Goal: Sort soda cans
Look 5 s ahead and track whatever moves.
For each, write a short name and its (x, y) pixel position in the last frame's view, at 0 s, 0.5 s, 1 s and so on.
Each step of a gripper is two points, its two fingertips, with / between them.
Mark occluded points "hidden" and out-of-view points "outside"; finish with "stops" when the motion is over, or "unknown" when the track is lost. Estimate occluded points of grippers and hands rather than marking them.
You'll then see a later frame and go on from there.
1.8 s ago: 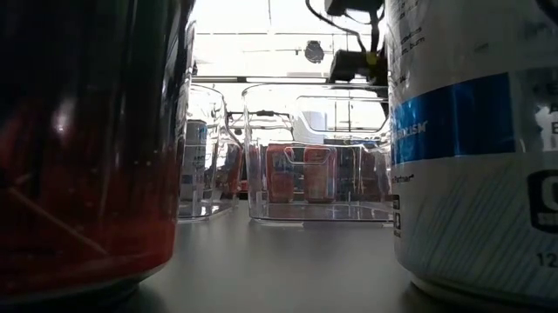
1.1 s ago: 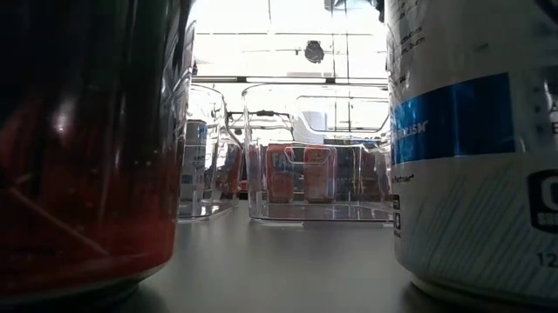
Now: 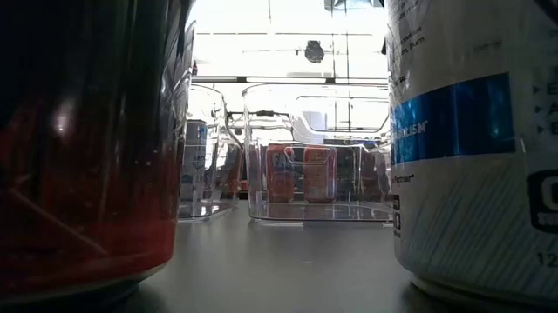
black robot gripper: (384, 43)/(390, 52) (370, 45)/(377, 54) (362, 43)/(369, 51) (356, 44)/(364, 51) (351, 45)/(360, 52) (349, 46)/(365, 58) (351, 53)/(375, 70) (369, 77)/(395, 90) (392, 99)/(418, 108) (399, 107)/(425, 116) (399, 109)/(425, 118)

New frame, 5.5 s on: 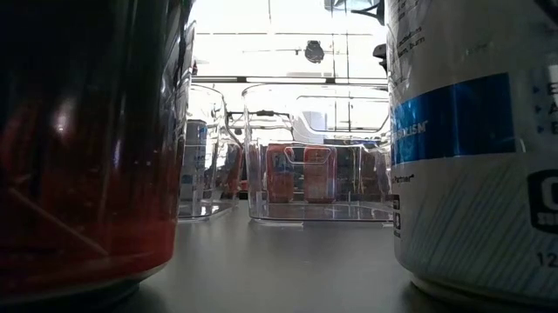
slim white can with blue stripe: hidden hidden hidden hidden hidden (391, 81) (357, 49) (325, 45) (311, 76) (299, 110) (287, 144)
black robot gripper: (398, 110)/(425, 119) (392, 127)/(418, 135) (390, 141)/(417, 149) (394, 142)/(417, 150) (398, 136)/(418, 143) (404, 79)/(425, 89) (372, 23)/(392, 38) (333, 17)/(355, 32) (307, 41)/(335, 54) (291, 76)/(321, 85) (276, 111)/(306, 116)

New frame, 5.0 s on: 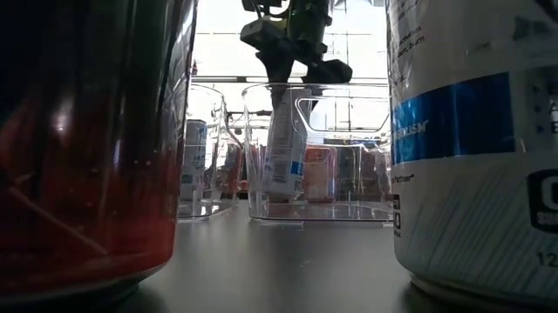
black robot gripper: (276, 111)/(306, 116) (278, 111)/(309, 116) (276, 114)/(306, 116) (276, 114)/(306, 116) (275, 114)/(306, 117) (272, 110)/(306, 117) (267, 103)/(305, 116) (278, 45)/(310, 63) (331, 89)/(359, 89) (320, 117)/(340, 120) (315, 129)/(329, 136)

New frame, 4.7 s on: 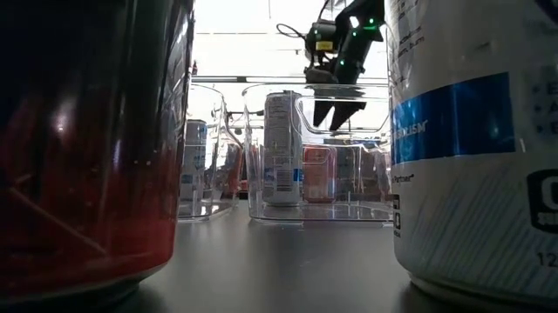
orange soda can: (319, 174) (319, 174) (319, 174) (321, 174) (338, 146) hidden hidden hidden hidden hidden hidden
black robot gripper: (315, 128)/(332, 133) (314, 135)/(330, 142) (312, 149)/(333, 156) (312, 159)/(333, 164) (327, 132)/(350, 137) outside outside outside outside outside outside

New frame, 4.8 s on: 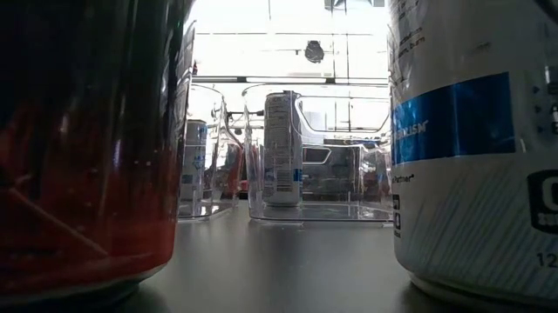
black robot gripper: outside outside outside outside outside outside outside outside (285, 72)/(312, 82) (277, 102)/(304, 111) (269, 130)/(296, 140)

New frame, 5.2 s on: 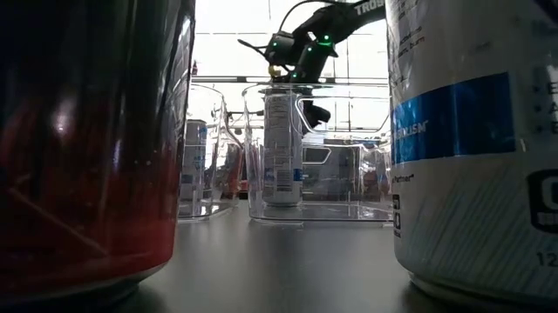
orange soda can: hidden hidden hidden hidden (318, 94) (375, 75) (390, 97) hidden hidden hidden hidden
black robot gripper: (269, 135)/(295, 144) (267, 149)/(293, 157) (268, 154)/(290, 161) (272, 138)/(294, 145) (307, 80)/(334, 84) (367, 57)/(393, 64) (384, 83)/(409, 89) (389, 101)/(414, 107) (392, 119)/(419, 123) (392, 131)/(419, 136) (391, 125)/(419, 129)

